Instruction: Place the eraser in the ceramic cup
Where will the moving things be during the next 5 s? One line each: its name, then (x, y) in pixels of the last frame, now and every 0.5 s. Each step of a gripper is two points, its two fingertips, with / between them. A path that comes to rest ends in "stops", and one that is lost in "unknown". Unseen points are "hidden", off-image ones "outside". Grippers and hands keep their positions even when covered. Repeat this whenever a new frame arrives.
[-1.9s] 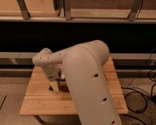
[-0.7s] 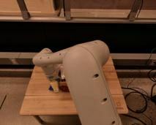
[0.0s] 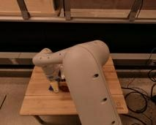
robot's right gripper: (57, 93)/(56, 80) (57, 90)/(59, 77) (60, 84)/(68, 71) (63, 81)/(75, 70) (64, 73)/(76, 64) (63, 74)/(75, 67) (62, 75)/(73, 68) (61, 75)/(73, 68) (62, 75)/(74, 70) (60, 74)/(71, 68) (55, 74)/(65, 67)

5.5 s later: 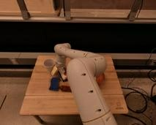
white and black eraser: (62, 74) (62, 74) (65, 74) (72, 70) (69, 60) (60, 51) (49, 46) (43, 48) (43, 49) (45, 53) (46, 57)
robot's right gripper: (53, 76)/(63, 70) (56, 74)/(61, 71) (60, 73)/(62, 72) (71, 66)/(73, 66) (68, 56)/(70, 54) (54, 46)/(56, 44) (40, 42)/(42, 39) (34, 42)/(35, 40) (34, 44)/(36, 42) (38, 47)/(39, 44) (39, 51)/(41, 48)

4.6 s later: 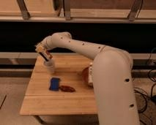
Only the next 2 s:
white and black eraser: (45, 54) (46, 58) stops
robot's right gripper: (38, 48)/(40, 46) (39, 51)/(41, 49) (39, 52)/(40, 49) (37, 53)/(40, 49) (35, 56)/(42, 46)

